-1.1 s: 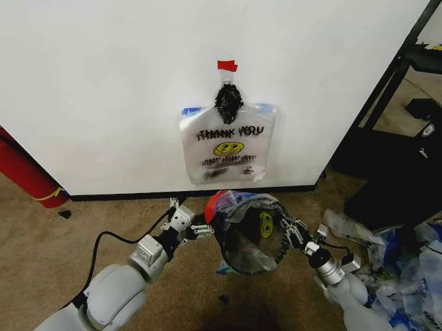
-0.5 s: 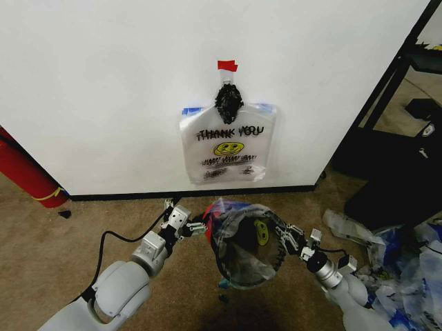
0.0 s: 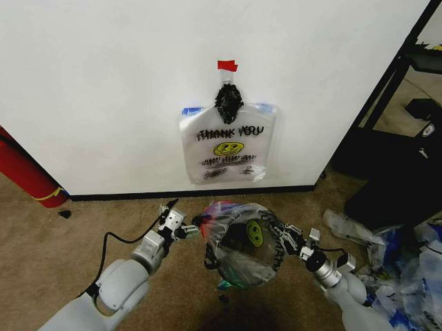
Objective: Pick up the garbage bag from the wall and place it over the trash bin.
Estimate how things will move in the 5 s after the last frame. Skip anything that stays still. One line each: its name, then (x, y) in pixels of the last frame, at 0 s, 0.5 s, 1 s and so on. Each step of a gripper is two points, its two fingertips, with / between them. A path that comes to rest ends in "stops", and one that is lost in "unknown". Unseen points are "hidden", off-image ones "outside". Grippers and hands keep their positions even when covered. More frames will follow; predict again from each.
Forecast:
red trash bin with black rim: (242, 243) (244, 231) (247, 219) (250, 207) (246, 208) (243, 209) (242, 209) (241, 210) (240, 215) (236, 219) (233, 222)
clear plastic bag with smiley print: (242, 245) (246, 232) (250, 220) (253, 208) (249, 208) (245, 209) (242, 210) (239, 211) (238, 215) (235, 217) (232, 220)
robot's left gripper: (178, 200)/(201, 215) (182, 192)/(207, 207) (178, 219)/(203, 232) (189, 219)/(214, 228) (176, 218)/(201, 227) (179, 225)/(203, 237) (190, 231)/(212, 247) (180, 228)/(203, 240) (200, 229)/(221, 249) (191, 222)/(214, 240) (188, 219)/(213, 237)
robot's right gripper: (270, 219)/(269, 219) (274, 209)/(273, 209) (285, 198)/(285, 198) (283, 199)/(283, 199) (279, 201)/(279, 201) (278, 202)/(277, 201) (275, 202)/(275, 202) (273, 207)/(273, 207) (272, 209)/(272, 209) (264, 211)/(264, 211) (260, 211)/(259, 211)

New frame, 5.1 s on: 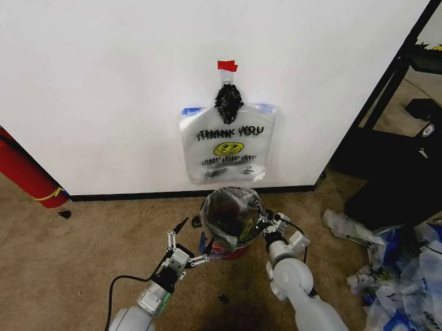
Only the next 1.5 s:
robot's left gripper: (188, 220)/(213, 237) (188, 220)/(213, 237) (187, 220)/(212, 237) (174, 201)/(203, 212)
robot's right gripper: (260, 211)/(259, 211) (262, 213)/(255, 208) (267, 218)/(251, 207) (278, 187)/(257, 188)

